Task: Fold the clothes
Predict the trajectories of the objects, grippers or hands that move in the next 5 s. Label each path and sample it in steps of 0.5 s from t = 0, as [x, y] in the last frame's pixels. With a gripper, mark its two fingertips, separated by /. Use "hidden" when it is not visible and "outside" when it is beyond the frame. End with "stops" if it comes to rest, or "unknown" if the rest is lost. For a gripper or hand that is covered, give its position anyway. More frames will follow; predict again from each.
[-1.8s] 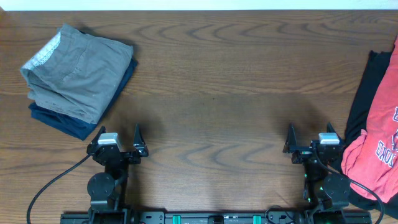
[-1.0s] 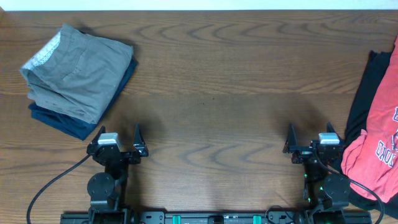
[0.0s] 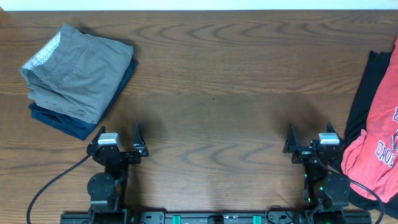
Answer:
red printed T-shirt: [381, 132] [381, 132] [381, 132] [381, 132] [381, 132] [381, 132] [381, 132] [381, 132] [375, 120] [366, 101] [358, 81]
robot's left gripper: [106, 127]/[138, 125] [106, 127]/[138, 125] [106, 128]/[138, 125] [119, 131]/[149, 132] [119, 136]/[149, 133] [115, 129]/[147, 128] [117, 130]/[146, 129] stops
robot's right gripper: [291, 124]/[326, 124] [291, 124]/[326, 124] [287, 125]/[322, 123] [285, 127]/[319, 125] [285, 121]/[319, 120] [280, 120]/[312, 121] [341, 135]/[366, 152] [348, 153]/[365, 170] [346, 162]/[354, 171] [354, 154]/[354, 154] [304, 93]/[304, 93]

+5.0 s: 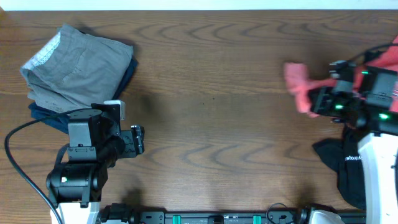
red printed T-shirt: [358, 81] [340, 95] [335, 100] [335, 100] [326, 98] [291, 92] [278, 98] [273, 101] [272, 98] [242, 81] [195, 77]
black garment with white logo: [367, 138] [365, 139] [364, 139] [364, 139] [359, 142] [336, 153] [327, 154] [323, 154] [323, 154] [316, 153] [297, 150]
robot's left gripper: [119, 130]/[143, 129] [116, 130]/[147, 129] [115, 128]/[147, 127] [115, 128]/[147, 127] [115, 128]/[147, 127] [115, 126]/[147, 125] [127, 128]/[156, 124] [159, 138]/[184, 131] [191, 131]/[205, 128] [162, 58]/[162, 58] [114, 37]/[115, 37]
robot's right gripper: [304, 93]/[304, 93] [223, 108]/[227, 105] [251, 108]/[278, 105] [256, 122]/[282, 119] [249, 116]/[249, 116] [184, 115]/[190, 110] [235, 93]/[265, 90] [287, 104]/[319, 112] [292, 109]/[324, 118] [292, 109]/[324, 117] [263, 117]/[280, 116]

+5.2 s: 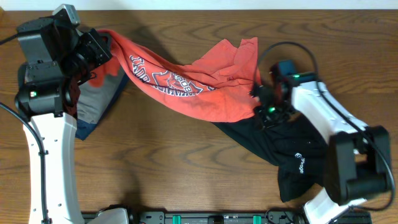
black garment with white logo: [291, 149] [290, 149] [309, 134] [326, 131] [336, 133] [341, 137] [364, 146] stops
robot's left gripper: [107, 37]/[108, 36] [109, 43]/[109, 43] [108, 53]/[108, 53] [108, 60]/[109, 59] [109, 62]/[110, 61] [109, 63]/[110, 62] [110, 66]/[111, 66] [110, 66]/[111, 66] [110, 66]/[111, 66] [110, 66]/[111, 66] [99, 32]/[100, 32]
robot's right gripper: [254, 127]/[254, 127] [250, 124]/[250, 124] [344, 126]/[345, 126] [327, 112]/[333, 116] [295, 100]/[296, 100] [307, 93]/[307, 93] [376, 115]/[380, 117] [363, 82]/[378, 91] [272, 96]/[287, 95] [247, 115]/[256, 112] [251, 119]/[251, 119]

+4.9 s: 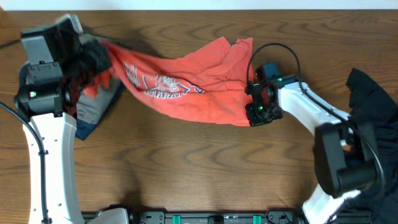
red printed T-shirt: [187, 84] [183, 88] [194, 94] [198, 90] [200, 88] [199, 88] [199, 88] [199, 87] [193, 93] [182, 96] [174, 108]
robot's left gripper: [104, 45]/[104, 44] [106, 48]/[120, 40] [130, 114]/[151, 100] [176, 129]/[197, 125] [196, 130]/[219, 129] [218, 130]/[243, 128] [237, 134]/[258, 123] [244, 121]/[248, 118] [186, 141]/[186, 141] [132, 154]/[132, 154] [108, 158]/[109, 158]
robot's right gripper: [252, 122]/[252, 122] [235, 142]/[235, 142] [238, 122]/[238, 122] [245, 115]/[245, 115] [268, 107]/[283, 110] [294, 104]/[313, 110] [297, 108]/[317, 112] [296, 110]/[317, 114] [294, 104]/[314, 107] [262, 97]/[279, 97] [243, 97]/[255, 97]

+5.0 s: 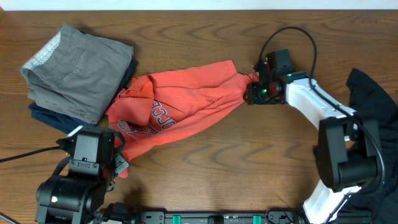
red printed T-shirt: [174, 108] [174, 108] [193, 101] [215, 111] [218, 109] [212, 104] [221, 80] [232, 52] [231, 36] [232, 62] [233, 91]
robot's left gripper: [108, 158]/[109, 158] [108, 158]/[108, 158] [109, 135]/[110, 134] [119, 141]/[120, 141] [126, 121]/[126, 121] [88, 81]/[89, 81] [101, 47]/[102, 46] outside outside [152, 95]/[153, 95] [156, 162]/[156, 162]
robot's right gripper: [243, 97]/[255, 97] [244, 94]/[252, 95] [275, 90]/[275, 90] [310, 108]/[310, 108] [315, 88]/[315, 88] [365, 56]/[365, 56] [364, 43]/[364, 43] outside outside [350, 93]/[350, 93] [322, 140]/[322, 140]

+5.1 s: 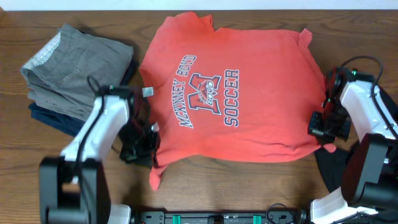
red printed T-shirt: [233, 93] [229, 96] [227, 84] stops
robot's left gripper: [155, 167]/[156, 167] [157, 150]/[157, 150] [148, 118]/[149, 118] [147, 106]/[153, 102] [151, 129]/[167, 116] [145, 135]/[166, 127] [160, 133]/[161, 132] [177, 61]/[189, 58] [159, 129]/[180, 115] [150, 130]/[173, 121] [148, 130]/[173, 121]
robot's right gripper: [320, 145]/[320, 145] [328, 125]/[328, 125] [326, 108]/[326, 108] [317, 99]/[327, 103] [310, 114]/[326, 121] [310, 117]/[325, 123] [310, 117]/[325, 124] [310, 117]/[325, 124] [311, 119]/[320, 122] [309, 107]/[319, 112] [317, 113]/[327, 116]

